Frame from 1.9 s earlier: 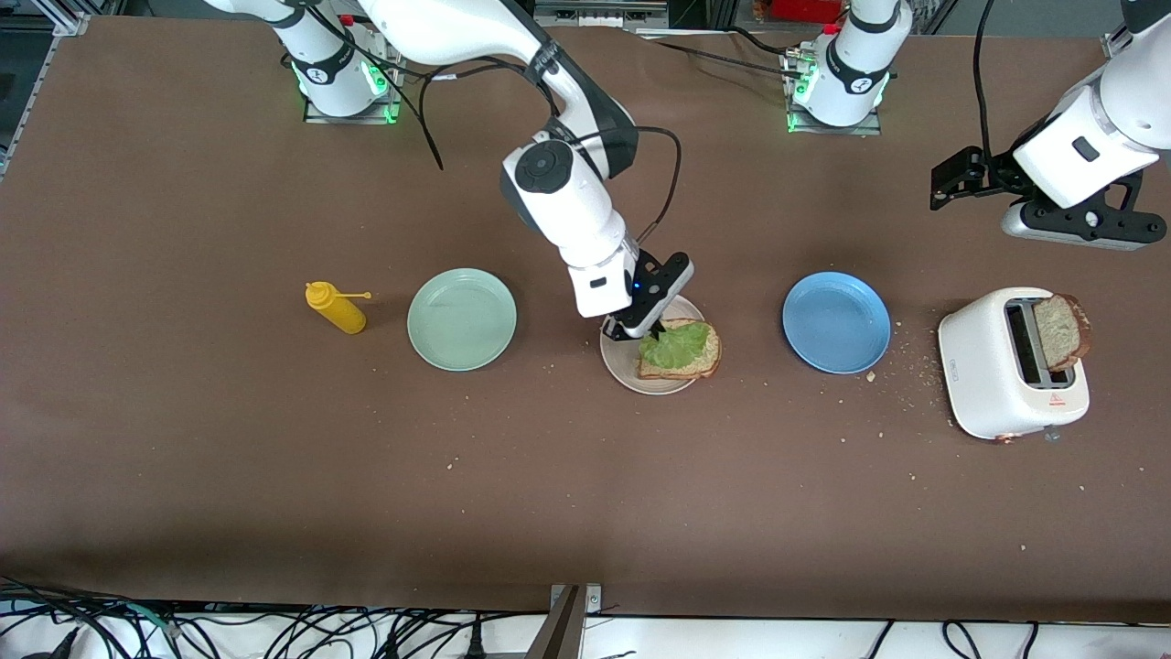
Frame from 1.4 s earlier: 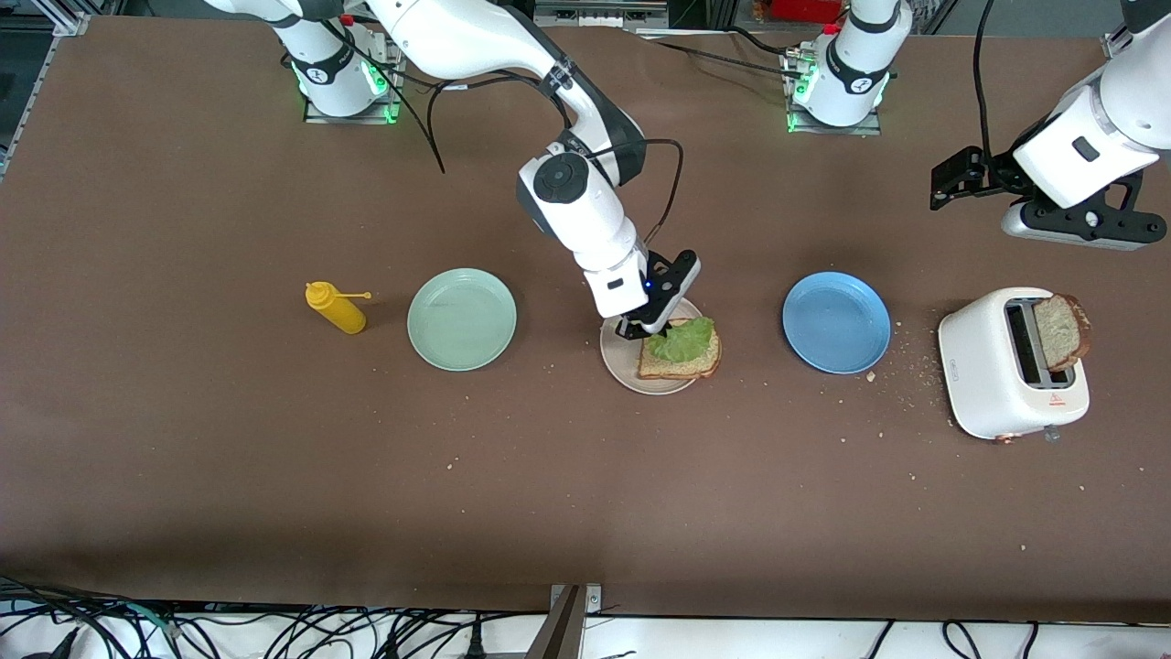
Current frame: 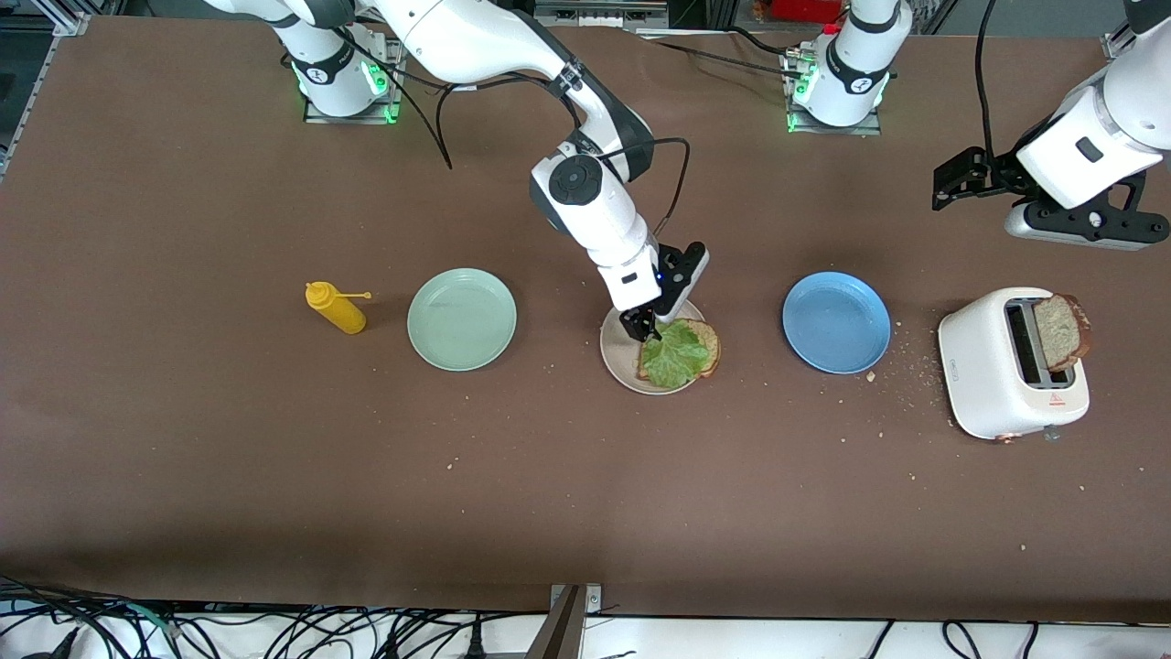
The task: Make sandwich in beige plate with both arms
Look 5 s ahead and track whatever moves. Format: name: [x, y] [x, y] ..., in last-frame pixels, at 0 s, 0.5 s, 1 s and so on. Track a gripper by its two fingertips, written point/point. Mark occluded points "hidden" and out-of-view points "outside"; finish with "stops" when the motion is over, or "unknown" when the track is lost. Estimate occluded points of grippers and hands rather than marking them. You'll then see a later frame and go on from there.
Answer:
robot's left gripper: [937, 202]/[1010, 212] [938, 202]/[1011, 212] [939, 202]/[1011, 212] [939, 202]/[1011, 212] [945, 205]/[1016, 213] [1003, 233]/[1070, 230] [1066, 303]/[1136, 296] [1070, 334]/[1133, 332] [1046, 326]/[1087, 325] [1056, 324]/[1063, 324] [1082, 309]/[1087, 309]
robot's right gripper: [657, 334]/[682, 293] [630, 349]/[662, 304] [462, 323]/[505, 274] [313, 325]/[369, 286] [292, 310]/[351, 278] [238, 316]/[301, 289] [170, 322]/[237, 301] [116, 320]/[190, 304] [110, 316]/[186, 303] [86, 306]/[165, 294] [44, 273]/[129, 264]

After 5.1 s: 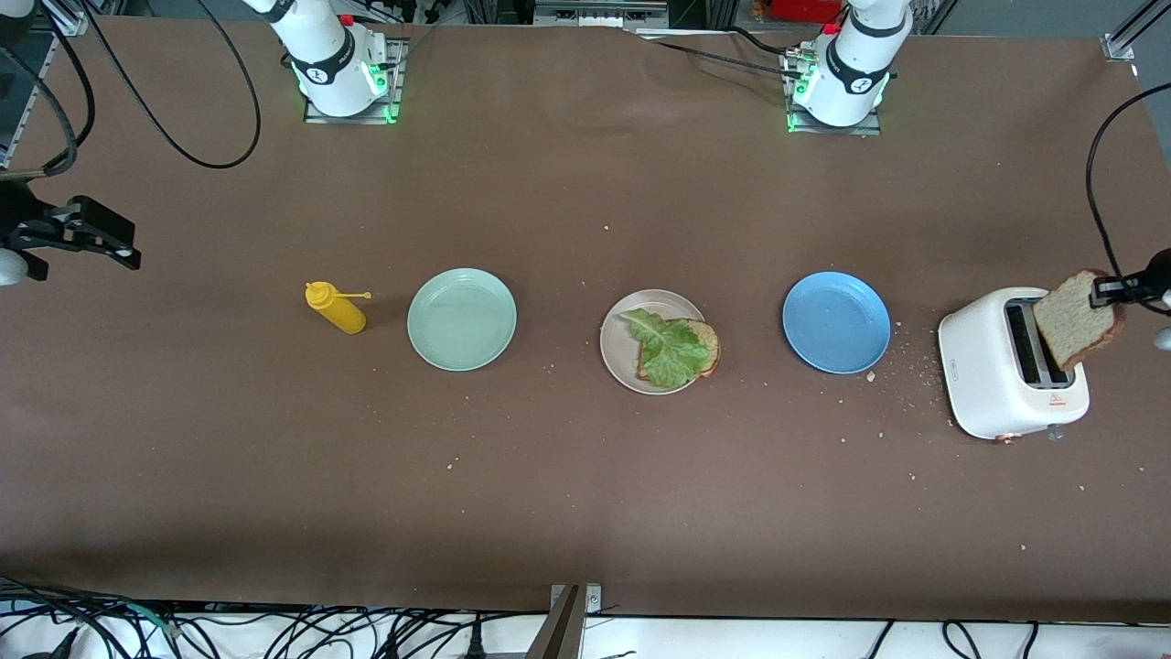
slice of brown bread: [1078, 318] [999, 300] [889, 289] [742, 290] [715, 306] [688, 322] [669, 336] [677, 338] stops
robot's left gripper: [1089, 303]/[1095, 303] [1057, 277]/[1063, 278] [903, 267]/[908, 268] [751, 279]/[755, 280] [701, 309]/[705, 310] [682, 327]/[684, 328] [682, 327]/[694, 333] [695, 327]/[723, 341] [713, 326]/[744, 345] [778, 293]/[813, 316] [843, 259]/[899, 281]
robot's right gripper: [49, 273]/[134, 264] [116, 302]/[192, 292] [114, 300]/[190, 290] [136, 302]/[210, 291] stops

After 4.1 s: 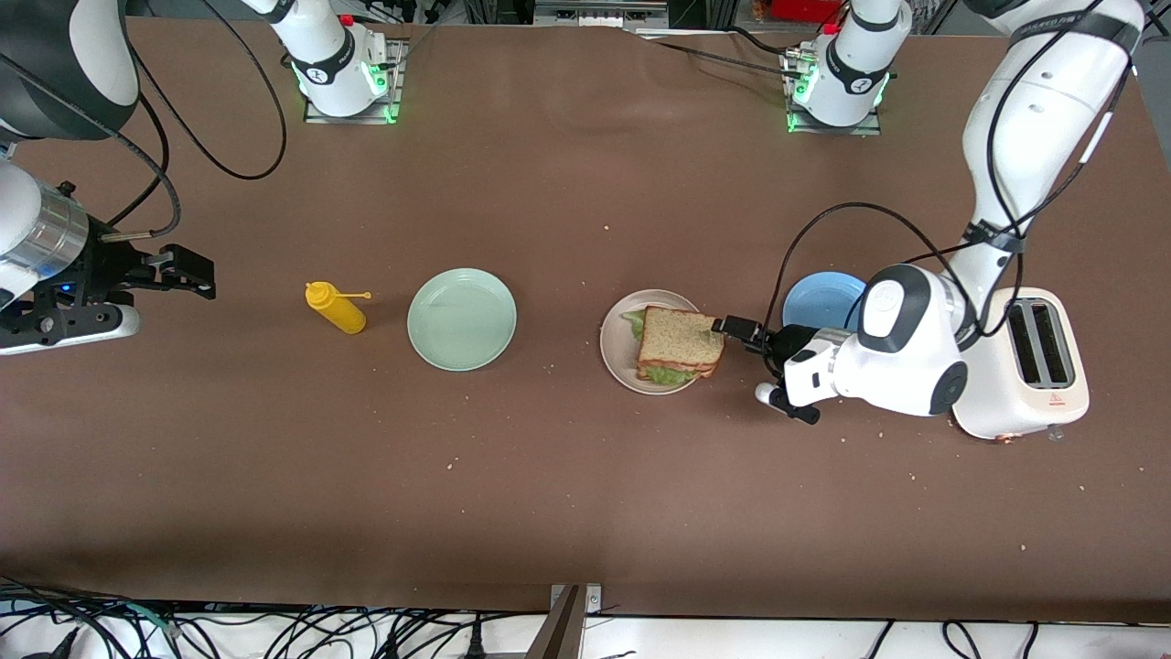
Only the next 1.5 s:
robot's left gripper: [716, 324]/[747, 343] [787, 290]/[824, 312] [850, 255]/[908, 277] [920, 244]/[993, 258]

